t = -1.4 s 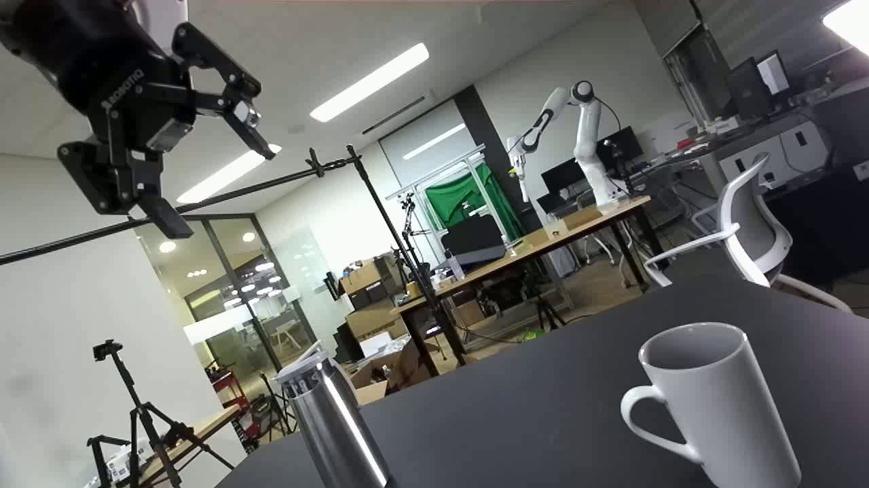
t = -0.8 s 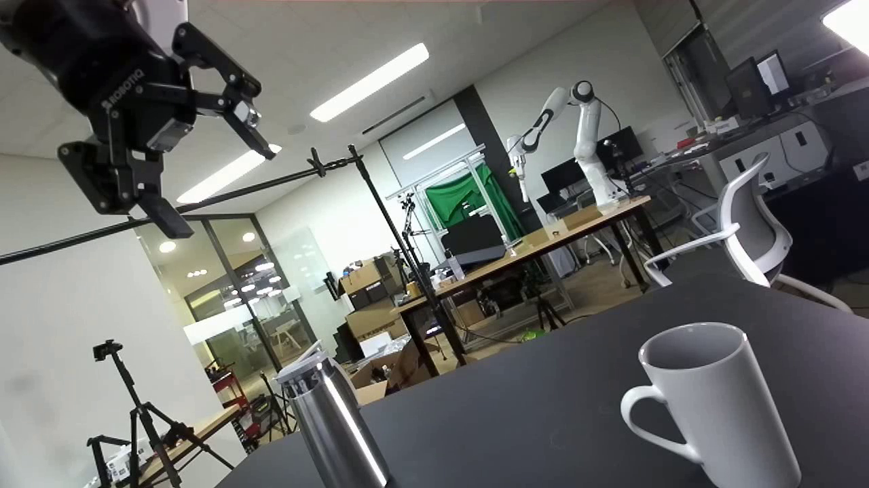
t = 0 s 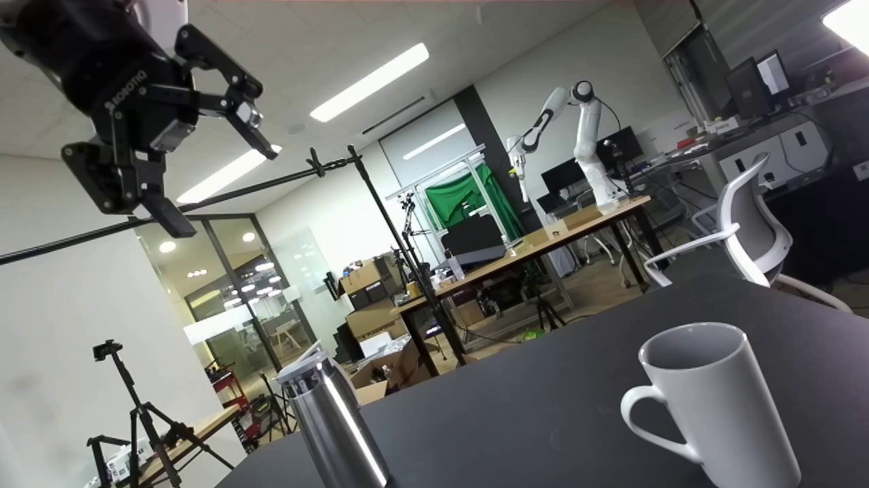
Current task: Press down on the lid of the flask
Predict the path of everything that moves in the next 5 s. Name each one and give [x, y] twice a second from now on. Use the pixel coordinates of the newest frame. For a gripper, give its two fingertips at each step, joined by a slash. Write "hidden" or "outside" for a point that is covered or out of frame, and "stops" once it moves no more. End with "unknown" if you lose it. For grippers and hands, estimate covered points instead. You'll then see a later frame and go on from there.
gripper: [268, 159]/[191, 232] [316, 183]/[285, 214] [313, 239]/[311, 240] [289, 272]/[288, 272] [289, 276]/[289, 276] [296, 291]/[296, 291] [309, 332]/[308, 332] [313, 346]/[312, 346] [313, 343]/[313, 343] [319, 342]/[318, 343] [324, 347]/[323, 347]

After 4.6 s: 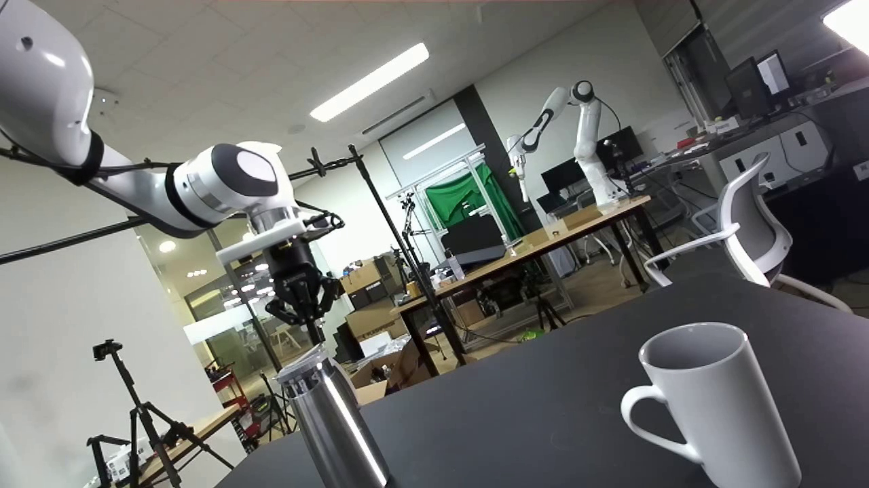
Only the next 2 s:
gripper: [320, 343]/[320, 344] [324, 347]/[323, 347] [322, 346]/[322, 346] [298, 308]/[296, 309] [301, 294]/[273, 306]

